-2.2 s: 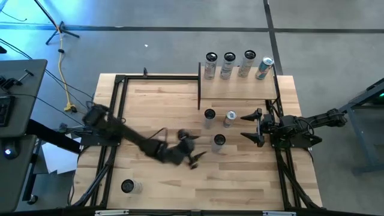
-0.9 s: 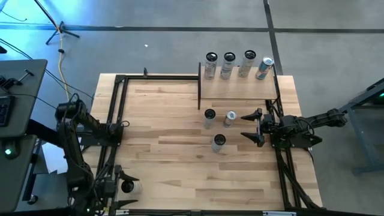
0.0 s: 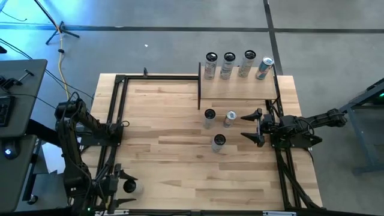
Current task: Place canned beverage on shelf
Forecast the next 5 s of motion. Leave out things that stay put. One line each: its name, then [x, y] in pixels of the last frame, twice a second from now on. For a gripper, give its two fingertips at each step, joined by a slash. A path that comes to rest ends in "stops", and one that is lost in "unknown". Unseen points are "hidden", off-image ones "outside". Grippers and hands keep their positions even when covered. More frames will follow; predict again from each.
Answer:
silver can with black top: [133, 187] [133, 187] [134, 188] [134, 187] [137, 186] [145, 183] [163, 173] [177, 158] [178, 148] [175, 146] [171, 141]
robot's left gripper: [136, 182]/[133, 200] [133, 179]/[131, 196] [134, 181]/[133, 198] [136, 180]/[138, 195] [137, 182]/[140, 192] [148, 174]/[148, 184] [173, 165]/[170, 175] [184, 153]/[179, 162] [186, 146]/[179, 153] [179, 148]/[171, 154] [175, 140]/[167, 145]

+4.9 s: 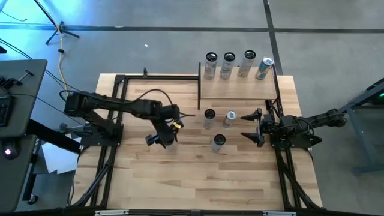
silver can with black top: [170, 142] [172, 137] [174, 136] [176, 136] [175, 137] [171, 140] stops
robot's left gripper: [176, 142]/[168, 146] [176, 136]/[168, 142] [182, 134]/[174, 140] [183, 135]/[175, 141] [180, 139]/[172, 145] [177, 139]/[168, 144] [177, 133]/[166, 141] [172, 117]/[167, 131] [171, 122]/[174, 135] [169, 127]/[173, 140] [168, 125]/[173, 138]

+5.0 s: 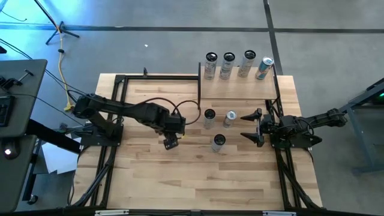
silver can with black top: [171, 137] [171, 137] [171, 137] [173, 137] [188, 130] [188, 127] stops
robot's left gripper: [168, 125]/[173, 138] [168, 128]/[172, 140] [169, 127]/[173, 138] [172, 130]/[174, 138] [186, 121]/[184, 130] [186, 117]/[184, 125] [185, 114]/[184, 123] [183, 114]/[182, 125] [180, 113]/[180, 125] [165, 108]/[168, 120] [158, 112]/[162, 123]

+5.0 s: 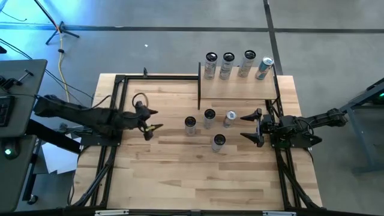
robot's right gripper: [240, 133]/[240, 119] [240, 133]/[240, 119] [240, 133]/[240, 119] [240, 133]/[240, 119] [240, 133]/[240, 119] [240, 132]/[240, 118] [246, 111]/[249, 101] [245, 110]/[249, 101] [248, 108]/[246, 105] [249, 108]/[254, 102] [242, 119]/[253, 109]

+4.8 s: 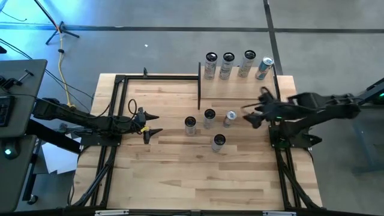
blue and silver can: [229, 119] [229, 119] [229, 119] [229, 119] [229, 119] [229, 119] [229, 118] [231, 120] [235, 114] [238, 100] [245, 85]
robot's right gripper: [244, 116]/[254, 109] [232, 118]/[241, 108] [225, 116]/[234, 107] [228, 117]/[237, 108] [228, 119]/[237, 110] [228, 119]/[237, 108] [228, 120]/[236, 110] [230, 119]/[234, 112] [241, 119]/[244, 112] [242, 102]/[244, 93] [249, 89]/[251, 80]

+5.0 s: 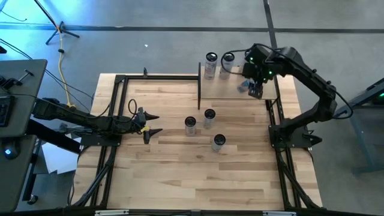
blue and silver can: [245, 85] [245, 89] [245, 88] [245, 87] [248, 84] [254, 85] stops
robot's right gripper: [249, 89]/[251, 80] [248, 91]/[251, 82] [248, 90]/[251, 81] [248, 89]/[251, 80] [247, 86]/[252, 77] [247, 84]/[253, 76] [250, 77]/[256, 68] [254, 86]/[265, 81] [251, 94]/[262, 92] [249, 89]/[260, 90] [250, 85]/[260, 85]

